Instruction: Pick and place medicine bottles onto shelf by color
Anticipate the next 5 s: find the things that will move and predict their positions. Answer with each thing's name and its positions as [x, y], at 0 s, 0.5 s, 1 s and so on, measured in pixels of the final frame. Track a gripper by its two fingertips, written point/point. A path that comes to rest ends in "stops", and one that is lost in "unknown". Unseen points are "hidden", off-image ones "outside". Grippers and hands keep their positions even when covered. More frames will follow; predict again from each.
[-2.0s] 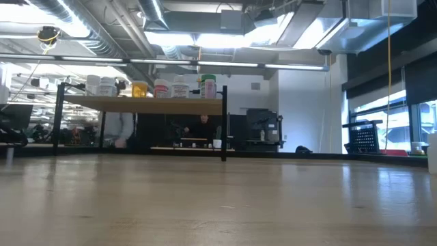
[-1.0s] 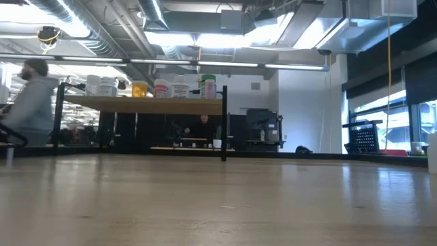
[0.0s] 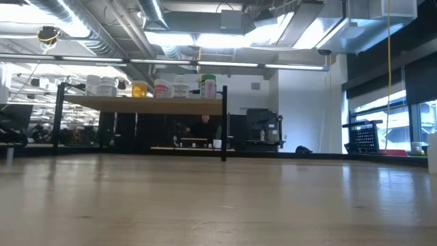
pink medicine bottle: hidden hidden hidden [14, 15] [100, 10] [113, 42] [124, 70] [126, 80] [127, 81] stops
robot's left gripper: outside outside outside [3, 5]/outside [96, 5]/outside [120, 43]/[123, 41] [125, 70]/[127, 68] [128, 79]/[130, 78] stops

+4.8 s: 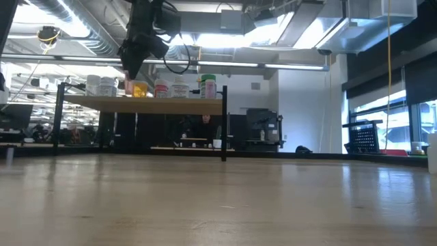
robot's left gripper: [130, 81]/[133, 80] [125, 86]/[127, 85] [127, 86]/[130, 86] [128, 86]/[130, 86] [128, 87]/[131, 86] [127, 87]/[130, 86] [127, 87]/[131, 87] [129, 87]/[133, 87] [127, 86]/[133, 86] [125, 76]/[131, 75] [126, 54]/[132, 52]

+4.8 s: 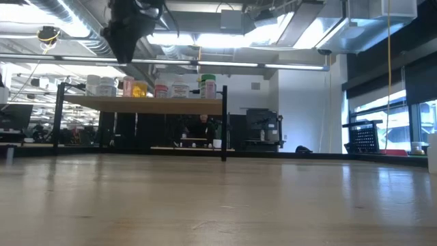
robot's left gripper: [123, 65]/[130, 64] [123, 32]/[126, 26] [124, 6]/outside outside outside outside outside stops
robot's right gripper: outside outside outside outside outside outside [361, 8]/[371, 23] [415, 76]/[433, 77] outside outside outside

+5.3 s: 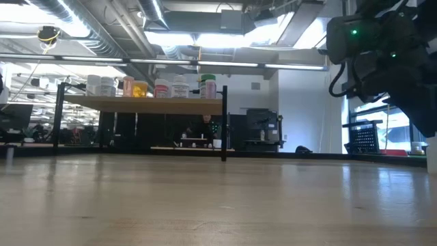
white medicine bottle: [434, 154] [432, 153] [431, 153] [432, 153] [432, 153] [432, 153] [432, 153] [432, 153] [389, 122] [316, 69] [243, 17]
robot's right gripper: [436, 141]/outside [435, 141]/outside [414, 142]/[432, 142] [415, 142]/[430, 142] [430, 141]/[432, 142] outside outside outside outside/[434, 151] [334, 69]/[338, 78] [244, 14]/[249, 22]

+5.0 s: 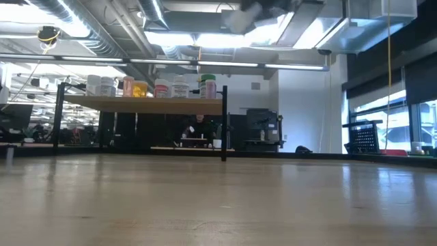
white medicine bottle: [243, 17] [225, 13] [207, 9] [192, 5] [191, 5] [191, 5] [190, 5] [190, 5] [190, 5] [169, 6] [149, 7]
robot's left gripper: outside outside outside outside [188, 3]/outside [190, 8]/[187, 3] [190, 8]/[188, 4] [190, 7]/[188, 4] [189, 7]/[187, 4] [180, 12]/[180, 10] outside
robot's right gripper: [244, 14]/[249, 22] [203, 1]/[210, 9] [190, 3]/[196, 10] [189, 1]/[194, 7] [189, 2]/[194, 7] [188, 0]/[193, 6] [188, 0]/[193, 6] [188, 1]/[193, 6] outside/[192, 6] outside outside

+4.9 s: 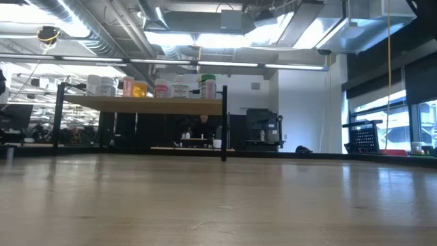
white medicine bottle: [150, 8] [144, 5] [140, 17] [143, 39] [146, 60] [150, 73] [154, 79] [158, 85] [156, 85] stops
robot's left gripper: outside outside [140, 16]/[145, 14] [141, 47]/[149, 44] [144, 67]/[151, 65] [153, 72]/[159, 70] [156, 84]/[163, 83] [155, 85]/[161, 85] [151, 86]/[159, 85] stops

